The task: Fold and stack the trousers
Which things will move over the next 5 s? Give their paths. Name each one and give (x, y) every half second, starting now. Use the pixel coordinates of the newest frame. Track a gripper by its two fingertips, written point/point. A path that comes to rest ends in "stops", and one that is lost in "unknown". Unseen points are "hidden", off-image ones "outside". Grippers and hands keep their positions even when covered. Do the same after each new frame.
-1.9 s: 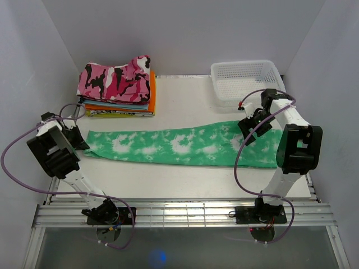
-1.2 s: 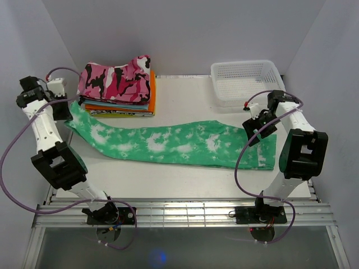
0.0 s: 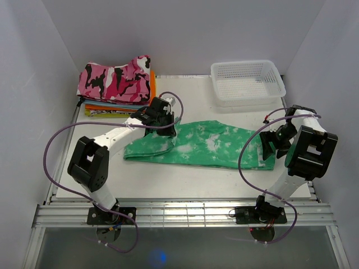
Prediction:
robot's left gripper: (176, 134)/(176, 134) (186, 135)/(186, 135) (187, 140)/(187, 140) (179, 140)/(191, 141) (135, 126)/(148, 124) (124, 149)/(136, 144) (131, 155)/(135, 153) (127, 156)/(136, 151) (131, 158)/(131, 158) (127, 130)/(134, 129) (141, 131)/(145, 128)
robot's right gripper: (264, 159)/(277, 158) (264, 159)/(277, 157) (263, 158)/(276, 157) (265, 148)/(277, 146) (240, 135)/(247, 131) (237, 146)/(244, 144) (240, 149)/(247, 147) (241, 149)/(248, 147) (241, 149)/(248, 147) (239, 147)/(246, 144) (244, 140)/(254, 131)

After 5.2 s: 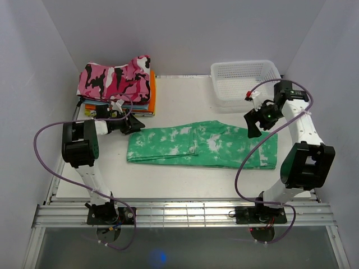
green tie-dye trousers: (202, 145) (202, 145) (202, 145) (202, 145) (202, 145) (202, 145) (201, 145) (181, 138) (190, 139) (197, 139) (203, 139)
robot's left gripper: (140, 129)/(144, 125) (111, 102)/(126, 103) (125, 150)/(134, 146) (129, 147)/(134, 143) (124, 141)/(131, 138) (130, 142)/(134, 139) (132, 142)/(132, 142) (118, 118)/(118, 118) (162, 111)/(162, 111) (193, 115)/(193, 115) (217, 119)/(217, 119)
robot's right gripper: (249, 136)/(260, 127) (252, 129)/(265, 121) (243, 141)/(254, 132) (261, 147)/(276, 141) (275, 149)/(290, 149) (271, 154)/(280, 155) (268, 153)/(272, 153) (249, 152)/(249, 152) (242, 152)/(242, 152) stops

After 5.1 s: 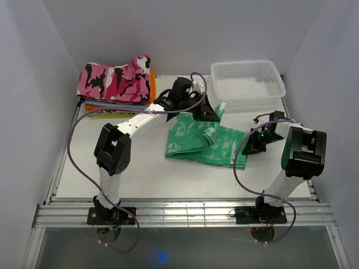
green tie-dye trousers: (205, 140) (208, 142) (209, 143) (211, 142) stops
robot's left gripper: (219, 120)/(219, 120) (234, 135)/(234, 135) (238, 137)/(238, 137) (242, 132)/(242, 132) (245, 140)/(245, 140) (246, 142)/(246, 142) (247, 145)/(247, 145) (248, 146)/(248, 146) (244, 151)/(253, 147) (232, 135)/(243, 132) (191, 112)/(195, 111)
robot's right gripper: (243, 154)/(244, 154) (243, 154)/(244, 154) (243, 154)/(244, 154) (243, 154)/(244, 154) (243, 154)/(244, 154) (243, 154)/(243, 154) (243, 154)/(243, 154) (243, 154)/(243, 154) (253, 155)/(255, 156) (261, 129)/(270, 130) (234, 133)/(239, 135)

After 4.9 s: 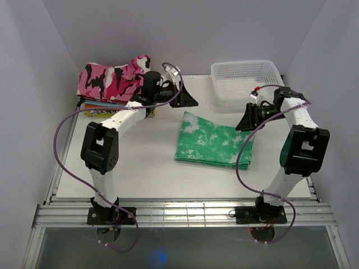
green tie-dye trousers: (212, 142) (215, 138) (217, 134) (217, 133) (217, 133) (218, 134) (219, 135) (218, 134) stops
robot's left gripper: (194, 106)/(199, 105) (193, 130)/(195, 128) (183, 111)/(186, 110) (190, 147)/(194, 143) (185, 149)/(190, 144) (193, 116)/(198, 115) (197, 119)/(202, 116) (192, 112)/(199, 110) (211, 122)/(218, 136) (225, 141)/(226, 157) (234, 145)/(233, 156)
robot's right gripper: (236, 129)/(241, 130) (235, 137)/(239, 141) (239, 127)/(243, 128) (232, 149)/(235, 154) (234, 150)/(236, 155) (243, 126)/(246, 129) (237, 120)/(240, 123) (239, 114)/(244, 118) (245, 142)/(257, 150) (258, 142)/(267, 154) (254, 146)/(261, 160)

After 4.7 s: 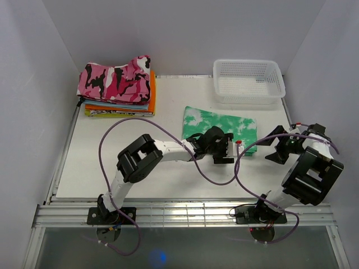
robot's left gripper: (228, 143)/(229, 159) (233, 146)/(233, 154) (235, 149)/(235, 149) (233, 149)/(233, 149) (233, 148)/(233, 148) (217, 142)/(222, 148) (168, 141)/(176, 140) (174, 148)/(181, 143) (180, 153)/(186, 148) (184, 150)/(184, 149) (179, 144)/(179, 144)
robot's right gripper: (257, 144)/(265, 156) (254, 145)/(260, 160) (250, 145)/(256, 159) (245, 144)/(251, 157) (242, 143)/(247, 155) (243, 149)/(244, 150) (243, 151)/(244, 152) (242, 153)/(245, 156) (241, 152)/(246, 159) (243, 156)/(245, 158) (240, 147)/(242, 149)

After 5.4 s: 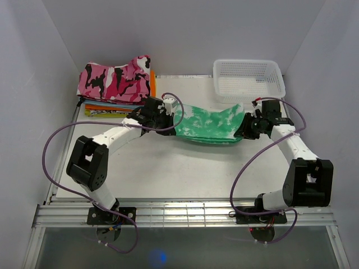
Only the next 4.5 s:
green tie-dye trousers: (208, 124) (205, 109) (203, 111) (201, 130) (201, 134) (202, 135) (204, 135) (204, 131) (201, 109) (185, 75)
robot's left gripper: (174, 133)/(174, 133) (172, 115)/(172, 115) (170, 125)/(170, 125) (162, 146)/(170, 147) (162, 147)/(173, 145) (168, 147)/(173, 145) (173, 142)/(173, 142) (173, 135)/(173, 135) (173, 102)/(173, 102) (141, 64)/(141, 64)
robot's right gripper: (235, 135)/(238, 136) (230, 120)/(233, 121) (229, 125)/(232, 125) (229, 140)/(232, 140) (230, 143)/(233, 143) (231, 144)/(234, 145) (233, 144)/(236, 145) (232, 137)/(235, 138) (227, 119)/(230, 119) (203, 84)/(207, 84)

